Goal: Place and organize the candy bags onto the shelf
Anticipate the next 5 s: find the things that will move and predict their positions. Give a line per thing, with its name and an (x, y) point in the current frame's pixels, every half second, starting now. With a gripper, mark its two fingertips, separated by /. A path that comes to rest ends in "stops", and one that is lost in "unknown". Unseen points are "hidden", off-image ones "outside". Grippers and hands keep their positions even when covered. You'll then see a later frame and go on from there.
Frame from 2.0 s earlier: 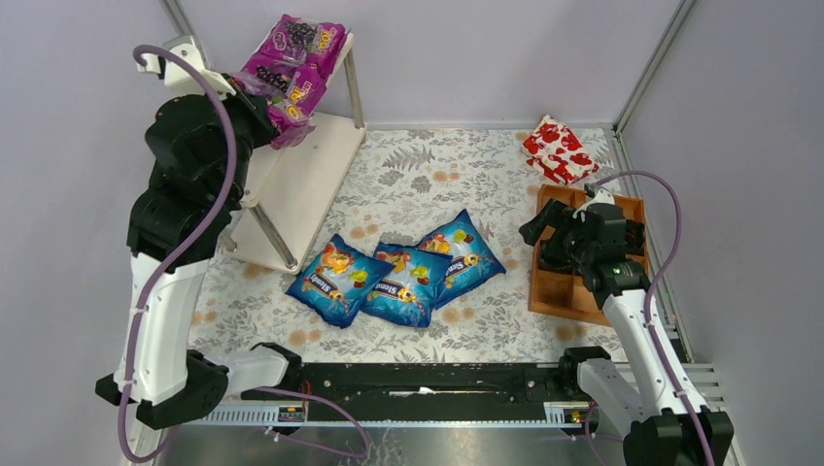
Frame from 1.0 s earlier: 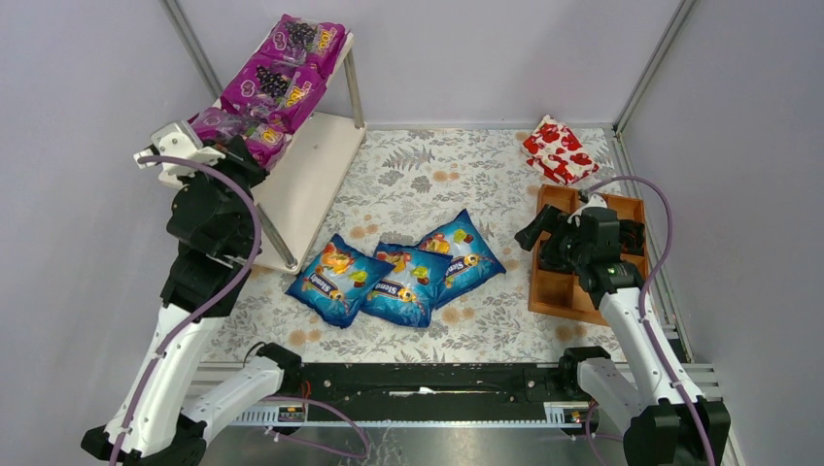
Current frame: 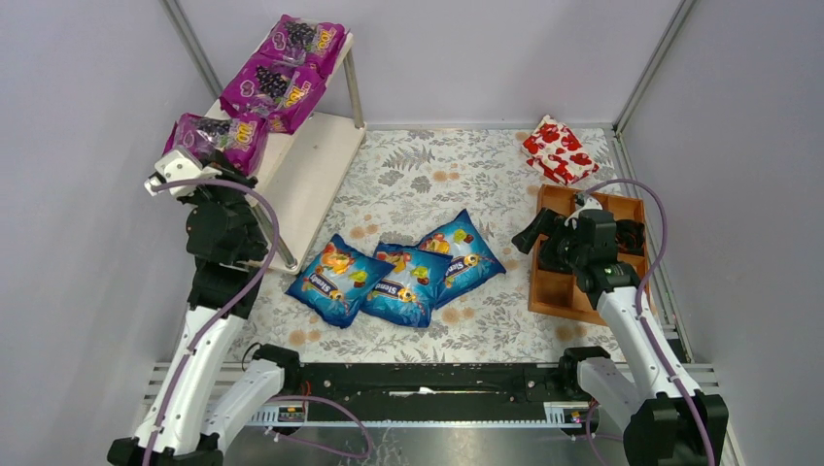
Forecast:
purple grape candy bag: (216, 144) (234, 140) (229, 140) (226, 140) stops
robot's left gripper: (217, 150)/(217, 150) (232, 152)/(232, 152) (222, 154)/(222, 154) (199, 168)/(236, 147) (258, 101)/(293, 94) (346, 111)/(378, 111) (326, 89)/(359, 87) (321, 88)/(353, 86) (355, 58)/(386, 59) (355, 59)/(382, 62) (348, 52)/(376, 54)

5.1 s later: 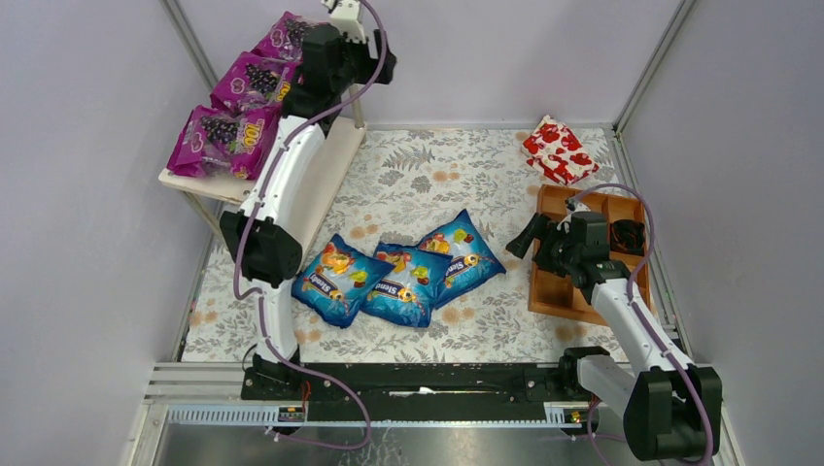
blue fruit candy bag: (456, 257) (456, 257) (455, 257) (455, 256) (456, 255) (456, 251) (452, 236) (448, 220) (441, 216) (434, 214) (429, 211)
robot's left gripper: (364, 54)/(396, 58) (392, 162)/(416, 173) (385, 253)/(406, 259) (408, 212)/(432, 213) (417, 224)/(440, 224) (415, 223)/(438, 225) (414, 222)/(437, 224) (412, 224)/(436, 226) (413, 233)/(441, 239) (405, 232)/(437, 237) (393, 221)/(420, 217)
robot's right gripper: (507, 246)/(535, 259) (469, 259)/(497, 264) (458, 256)/(484, 263) (464, 184)/(486, 196) (450, 200)/(464, 207) (442, 202)/(442, 202) (414, 160)/(429, 166) (457, 187)/(483, 197) (459, 214)/(480, 230) (438, 199)/(457, 210) (451, 204)/(469, 218)

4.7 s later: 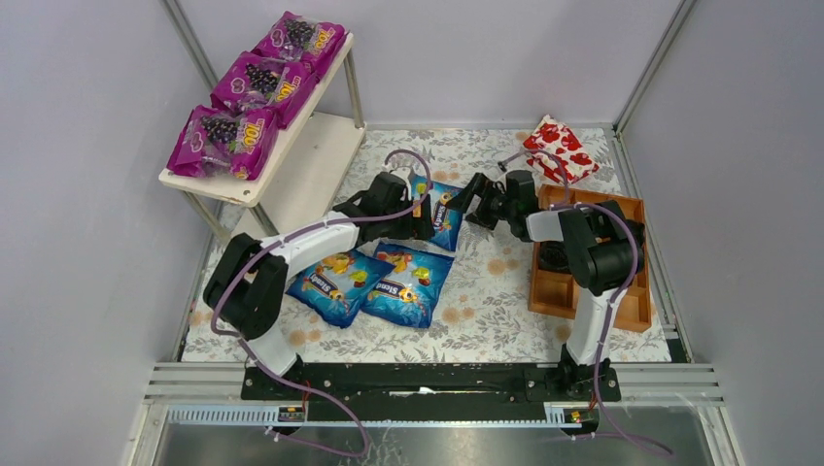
robot's left gripper: (402, 231)/(432, 232) (390, 221)/(418, 215) (387, 220)/(396, 215) (392, 223)/(395, 220) (398, 230)/(401, 226) (397, 233)/(400, 229) (398, 232)/(401, 228) (398, 233)/(401, 229) (399, 233)/(401, 230) (388, 244)/(404, 234) (336, 229)/(371, 224)
robot's right gripper: (447, 205)/(466, 216) (450, 203)/(468, 219) (442, 205)/(460, 222) (438, 209)/(451, 228) (432, 210)/(443, 227) (435, 215)/(442, 228) (437, 208)/(446, 220) (455, 208)/(465, 227) (433, 209)/(443, 227) (437, 219)/(440, 227) (438, 219)/(440, 226)

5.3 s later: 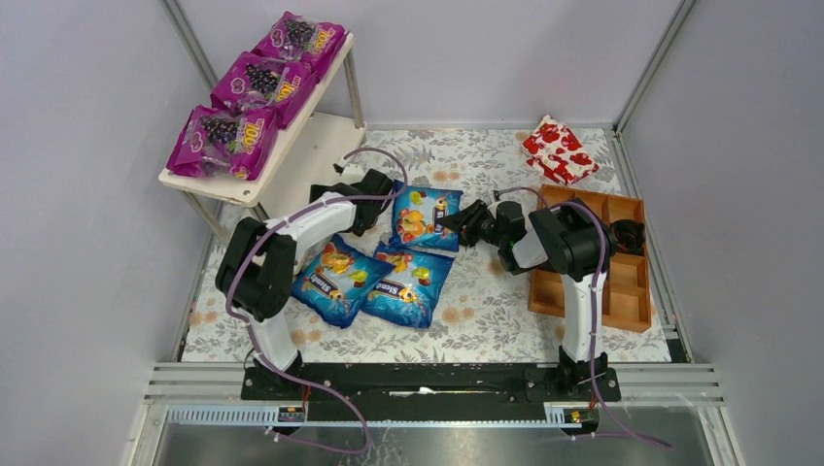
blue fruit candy bag: (426, 218) (426, 216) (426, 215) (426, 215) (423, 211) (400, 178) (346, 150) (322, 156) (317, 164) stops
robot's left gripper: (305, 222)/(338, 224) (275, 229)/(307, 230) (274, 250)/(307, 245) (322, 238)/(360, 237) (359, 171)/(405, 176) (345, 168)/(390, 177) (305, 160)/(351, 164) (306, 158)/(352, 161) (352, 166)/(394, 177) (393, 199)/(431, 206) (329, 194)/(351, 191)
robot's right gripper: (438, 220)/(440, 226) (438, 220)/(440, 226) (438, 220)/(440, 226) (438, 218)/(440, 224) (433, 209)/(435, 215) (404, 178)/(406, 184) (340, 126)/(342, 131) (321, 165)/(326, 171) (356, 168)/(378, 179) (474, 174)/(495, 189) (480, 168)/(496, 184)

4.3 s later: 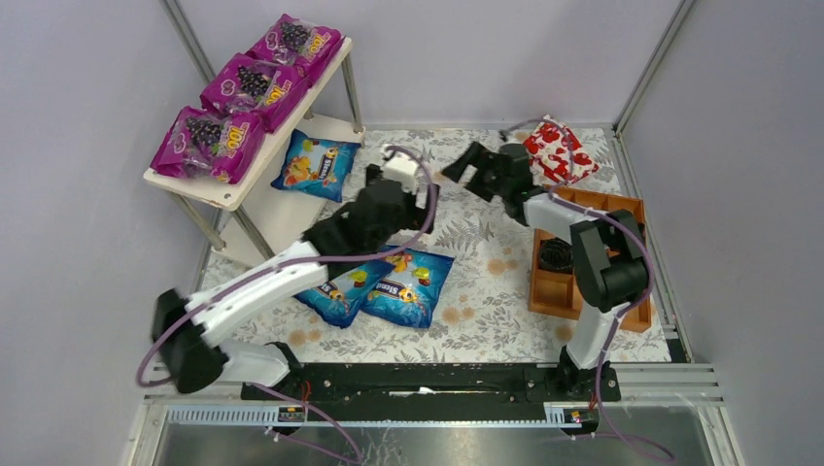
blue fruit candy bag: (315, 165) (314, 165) (313, 165) (308, 157) (308, 152) (311, 148) stops
blue fruit candy bag: (404, 284) (404, 284) (404, 284) (404, 284) (404, 284) (404, 284) (404, 284) (404, 284) (404, 284) (404, 284) (408, 261)
robot's left gripper: (394, 190)/(433, 202) (347, 198)/(377, 196) (309, 194)/(324, 190) (302, 189)/(315, 186) (303, 180)/(315, 176) (301, 175)/(315, 172) (320, 175)/(350, 172) (369, 197)/(407, 212) (364, 196)/(402, 216) (372, 198)/(408, 221) (373, 199)/(410, 221)
robot's right gripper: (443, 171)/(465, 184) (482, 171)/(500, 187) (480, 168)/(494, 184) (481, 168)/(495, 185) (480, 170)/(494, 187) (480, 170)/(493, 187) (480, 170)/(494, 187) (455, 187)/(474, 199) (434, 246)/(456, 253) (431, 260)/(443, 268) (430, 236)/(431, 237)

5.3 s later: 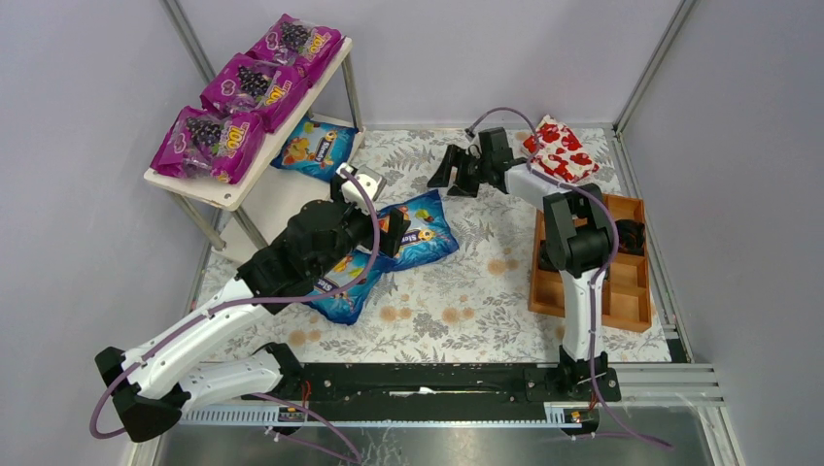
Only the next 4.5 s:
blue fruit candy bag: (412, 232) (411, 232) (407, 227) (404, 216) (406, 206) (408, 203) (410, 203) (415, 206) (416, 211) (417, 217)
robot's left gripper: (372, 199)/(409, 220) (371, 198)/(408, 219) (371, 199)/(408, 219) (379, 204)/(415, 225) (389, 229)/(422, 243) (382, 237)/(412, 240) (404, 239)/(407, 239) (426, 231)/(426, 231) (433, 235)/(433, 235) (433, 243)/(437, 243)
robot's right gripper: (428, 186)/(447, 194) (449, 244)/(472, 258) (434, 237)/(443, 246) (425, 194)/(437, 204) (437, 193)/(461, 201) (468, 194)/(487, 207) (455, 193)/(471, 208) (442, 201)/(452, 220) (425, 207)/(432, 222) (424, 208)/(430, 221)

